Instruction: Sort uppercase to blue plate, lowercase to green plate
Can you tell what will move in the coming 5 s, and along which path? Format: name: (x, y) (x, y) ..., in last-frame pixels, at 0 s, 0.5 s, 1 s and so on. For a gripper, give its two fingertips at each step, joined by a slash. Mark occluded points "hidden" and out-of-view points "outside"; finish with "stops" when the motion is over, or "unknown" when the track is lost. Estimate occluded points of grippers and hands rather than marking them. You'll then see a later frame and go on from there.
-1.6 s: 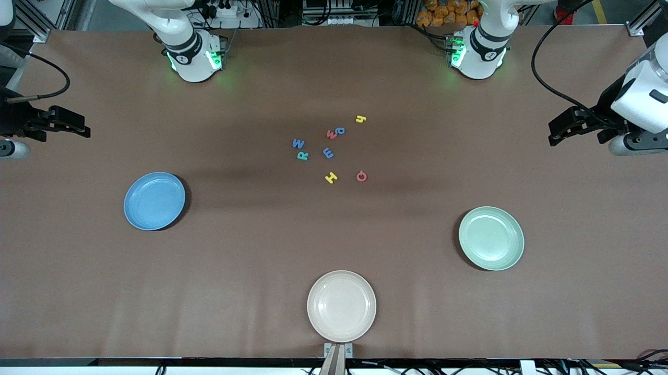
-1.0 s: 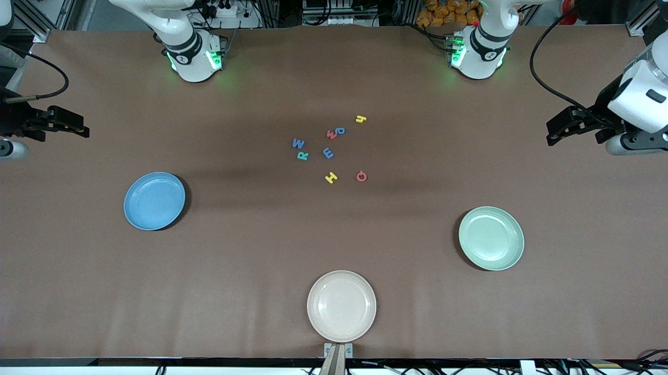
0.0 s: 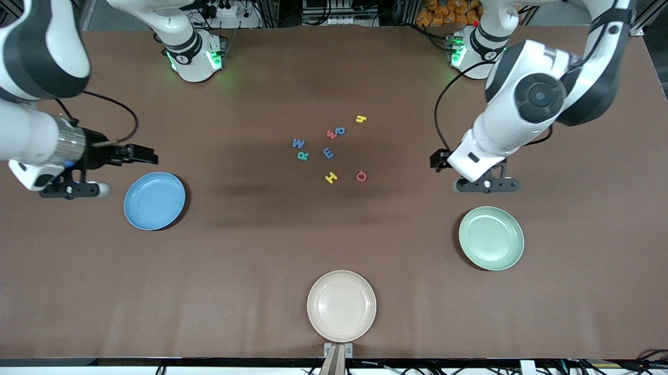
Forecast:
robot's left gripper: (439, 169)/(474, 169) (401, 168)/(434, 164) (411, 175)/(443, 168) (420, 179)/(451, 171) (417, 179)/(447, 172) (416, 178)/(446, 171) (416, 178)/(446, 171) (414, 179)/(444, 172) (414, 179)/(443, 172) (414, 179)/(443, 173) (401, 177)/(429, 169)
robot's right gripper: (123, 162)/(156, 160) (196, 167)/(228, 171) (243, 153)/(273, 159) (273, 141)/(300, 145) (278, 143)/(304, 146) (278, 145)/(304, 149) (285, 140)/(309, 144) (283, 140)/(307, 145) (282, 141)/(307, 146) (287, 143)/(305, 147) (291, 144)/(302, 146)

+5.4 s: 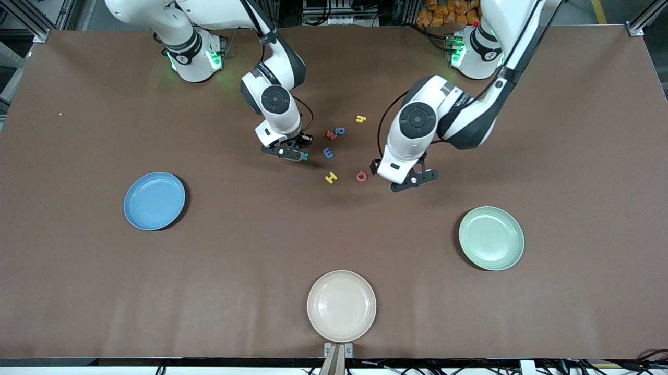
robot's left gripper: (380, 172)/(408, 163) (359, 165)/(383, 153) (335, 157)/(356, 145) (326, 156)/(344, 144) (322, 157)/(338, 146) (324, 158)/(334, 151) (327, 159)/(333, 155) (351, 189)/(358, 184) (433, 218)/(441, 213) (503, 231)/(511, 228) (491, 248)/(500, 245)
robot's right gripper: (290, 144)/(300, 146) (280, 149)/(291, 152) (231, 171)/(242, 175) (158, 188)/(169, 191) (147, 199)/(158, 201) (139, 198)/(163, 202) (138, 191)/(164, 195) (170, 183)/(197, 191) (234, 171)/(259, 185) (279, 163)/(299, 182) (308, 166)/(326, 185)

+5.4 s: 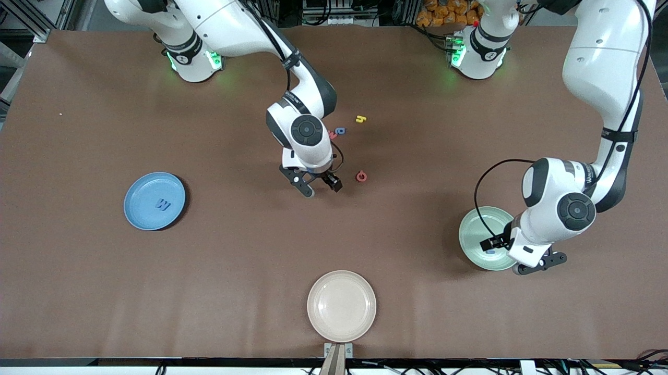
yellow letter H: hidden hidden hidden hidden hidden hidden hidden (232, 196) (189, 198) (162, 200) (176, 204)
robot's left gripper: (486, 247)/(512, 239) (483, 222)/(514, 214) (472, 207)/(502, 201) (463, 206)/(492, 201) (461, 205)/(490, 200) (462, 200)/(492, 195) (457, 196)/(488, 191) (440, 190)/(470, 184) (419, 181)/(448, 173) (393, 171)/(420, 163) (357, 152)/(382, 143)
robot's right gripper: (314, 168)/(333, 187) (317, 170)/(334, 188) (319, 169)/(337, 187) (323, 172)/(334, 184) (325, 176)/(332, 183) (316, 180)/(323, 186) (289, 185)/(296, 192) (238, 196)/(247, 202) (180, 199)/(190, 203) (154, 201)/(165, 204) (147, 197)/(175, 204)

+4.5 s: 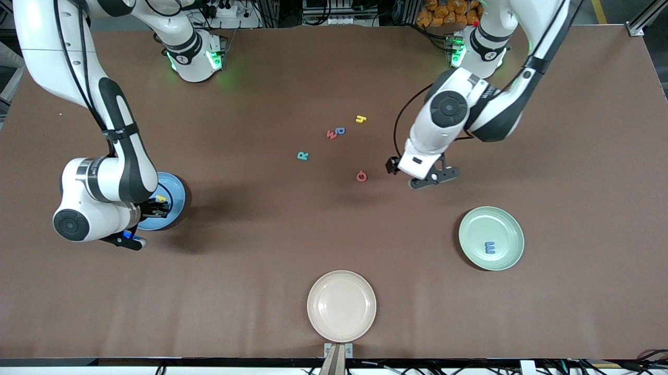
yellow letter H: (161, 200) (176, 204) hidden (176, 204) hidden hidden (176, 204) stops
robot's left gripper: (396, 173)/(423, 165) (359, 153)/(384, 145) (342, 140)/(364, 129) (332, 133)/(349, 117) (327, 137)/(340, 119) (323, 139)/(332, 121) (326, 141)/(334, 125) (325, 142)/(332, 127) (326, 139)/(329, 133) (338, 159)/(342, 153) (383, 197)/(388, 191)
robot's right gripper: (155, 201)/(165, 204) (147, 197)/(174, 205) (149, 191)/(178, 198) (182, 183)/(210, 193) (205, 182)/(232, 194) (231, 180)/(257, 195) (229, 182)/(254, 198) (235, 181)/(261, 196) (236, 180)/(262, 193) (234, 179)/(261, 191) (264, 164)/(292, 171)

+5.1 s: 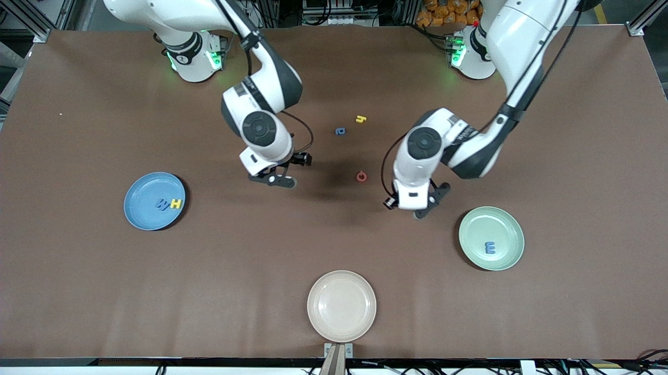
robot's left gripper: (395, 204)/(401, 199) (443, 223)/(450, 219) (476, 234)/(484, 231) (477, 239)/(492, 234) (463, 229)/(490, 222) (429, 187)/(458, 183) (395, 158)/(420, 147) (374, 144)/(390, 125) (368, 134)/(380, 114) (359, 125)/(370, 105) (357, 121)/(368, 101)
robot's right gripper: (274, 158)/(302, 163) (285, 153)/(311, 155) (285, 150)/(311, 152) (287, 152)/(312, 156) (286, 152)/(311, 157) (289, 154)/(310, 158) (290, 156)/(310, 160) (295, 158)/(307, 160) (297, 158)/(306, 160) (286, 161)/(296, 164) (249, 176)/(260, 179)

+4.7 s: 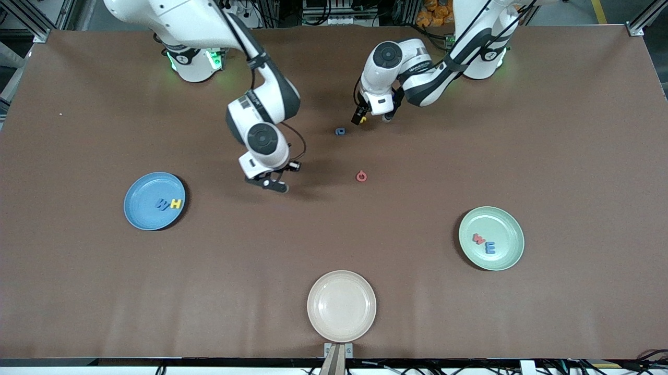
small yellow letter: (361, 119) (361, 119) hidden hidden hidden (373, 155) (408, 183) (461, 208) (503, 225) (508, 233) (508, 235)
robot's left gripper: (356, 121)/(367, 101) (357, 123)/(367, 103) (356, 125)/(365, 108) (355, 123)/(360, 115) (356, 124)/(359, 119) (365, 152)/(368, 147) (399, 186)/(404, 181) (453, 209)/(459, 205) (496, 224)/(502, 221) (504, 233)/(513, 229) (502, 230)/(528, 219)
robot's right gripper: (276, 165)/(286, 168) (216, 185)/(227, 187) (160, 189)/(172, 190) (137, 192)/(148, 193) (137, 193)/(154, 194) (128, 192)/(157, 192) (160, 190)/(189, 196) (228, 178)/(256, 189) (274, 172)/(299, 187) (315, 168)/(339, 183) (333, 169)/(358, 180)

